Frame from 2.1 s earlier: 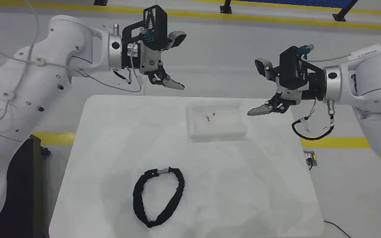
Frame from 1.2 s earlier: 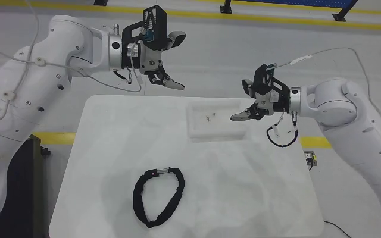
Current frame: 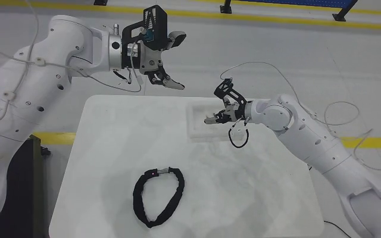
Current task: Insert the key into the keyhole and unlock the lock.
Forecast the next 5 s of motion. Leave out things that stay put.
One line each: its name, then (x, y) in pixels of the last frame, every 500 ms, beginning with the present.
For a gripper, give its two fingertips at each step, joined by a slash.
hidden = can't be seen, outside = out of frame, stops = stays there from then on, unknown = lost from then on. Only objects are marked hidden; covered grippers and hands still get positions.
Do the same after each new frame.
white plastic tray: (216, 120) (216, 120) (216, 120) (216, 120) (215, 120) (215, 119) (212, 116) (219, 115) (222, 117) stops
right gripper: (217, 99)/(204, 121) (212, 104)/(198, 121) (209, 108)/(197, 122) (207, 110)/(197, 122) (208, 112)/(200, 122) (210, 114)/(203, 121) (209, 112)/(204, 118) (213, 112)/(208, 117) stops

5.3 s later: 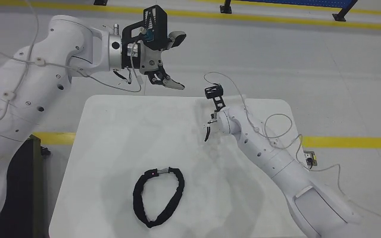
small silver key: hidden (207, 112) (217, 114) (236, 112) (245, 110) stops
left gripper: (186, 35)/(185, 88) (186, 35)/(185, 88) (186, 35)/(185, 88) (186, 35)/(185, 88) (185, 42)/(184, 94) (180, 82)/(177, 125) (175, 123)/(170, 160) (170, 141)/(166, 176) (164, 149)/(161, 184) (158, 155)/(158, 191) (160, 156)/(162, 189)
right gripper: (213, 114)/(211, 117) (210, 112)/(209, 115) (220, 113)/(219, 116) (240, 112)/(239, 114) (248, 110)/(248, 113) stops

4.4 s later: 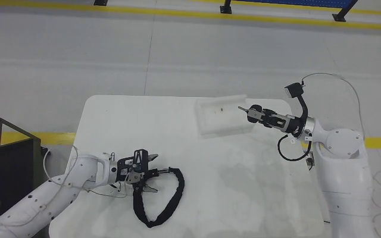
black chain lock: (158, 196) (158, 196) (158, 196) (163, 182) (167, 167) (176, 156) (182, 149) (186, 149) (200, 153) (208, 155) (212, 152)
small silver key: (245, 110) (245, 110) (245, 110) (239, 115) (234, 120) (232, 129) (232, 135) (229, 143) (227, 151) stops
left gripper: (158, 155)/(158, 191) (159, 156)/(161, 190) (165, 159)/(166, 185) (170, 153)/(170, 170) (176, 147)/(175, 154) (185, 140)/(184, 144) (192, 136)/(190, 139) (197, 138)/(196, 141) (210, 141)/(209, 145) (217, 143)/(215, 147) (218, 140)/(217, 144)
right gripper: (248, 110)/(248, 113) (248, 110)/(248, 113) (248, 110)/(248, 113) (243, 115)/(242, 118) (238, 120)/(237, 122) (236, 128)/(235, 131) (237, 134)/(236, 137) (234, 141)/(233, 144) (231, 149)/(230, 152) stops

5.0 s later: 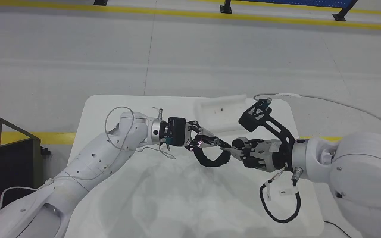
left gripper: (218, 140)/(217, 144) (219, 140)/(217, 144) (219, 140)/(217, 144) (219, 140)/(217, 144) (219, 141)/(217, 145) (219, 141)/(217, 145) (218, 140)/(216, 144) (219, 144)/(217, 148) (220, 148)/(218, 152) stops

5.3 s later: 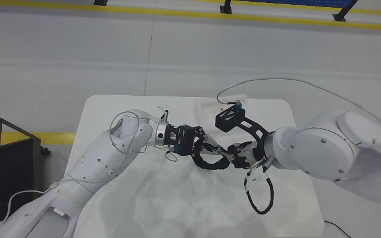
black chain lock: (211, 154) (212, 155) (212, 155) (212, 155) (211, 155) (209, 152) (204, 151) (204, 154) (203, 154) (185, 143) (172, 141)
small silver key: (226, 155) (226, 155) (223, 151) (222, 149) (221, 149) (221, 146) (221, 143) (213, 160) stops
left gripper: (221, 148)/(218, 152) (222, 149)/(220, 153) (222, 148)/(220, 152) (221, 148)/(219, 152) (221, 147)/(218, 151) (220, 145)/(217, 149) (213, 139)/(211, 143) (214, 144)/(212, 148) (213, 142)/(211, 146) (191, 127)/(189, 132) (177, 123)/(175, 129)
right gripper: (229, 155)/(227, 158) (227, 154)/(226, 157) (224, 150)/(224, 153) (223, 148)/(222, 151) (221, 147)/(221, 150) (222, 144)/(221, 147) (222, 139)/(221, 143) (225, 135)/(224, 133) (229, 134)/(226, 132) (228, 145)/(223, 146) (222, 153)/(215, 155)

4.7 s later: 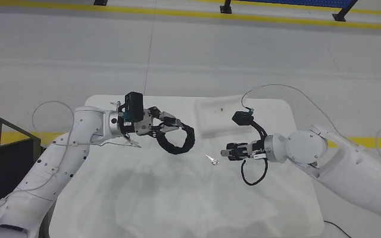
black chain lock: (176, 138) (170, 143) (165, 147) (163, 146) (163, 146) (163, 146) (163, 146) (163, 146) (162, 145) stops
small silver key: (213, 160) (213, 160) (212, 160) (210, 159) (209, 157) (208, 156) (207, 155) (206, 155) (204, 158) (203, 161) (201, 160)
left gripper: (180, 121)/(179, 126) (174, 125)/(173, 130) (169, 128)/(167, 134) (167, 128)/(165, 134) (166, 128)/(165, 134) (166, 128)/(164, 134) (166, 129)/(164, 134) (166, 129)/(164, 134) (164, 128)/(163, 133) stops
right gripper: (227, 151)/(221, 153) (219, 154)/(212, 157) (213, 156)/(205, 160) (213, 156)/(207, 161) (212, 155)/(206, 161) (210, 154)/(204, 160) (209, 153)/(202, 159) (208, 154)/(204, 159) (205, 156)/(201, 161) (202, 159)/(198, 163) (200, 158)/(198, 161)

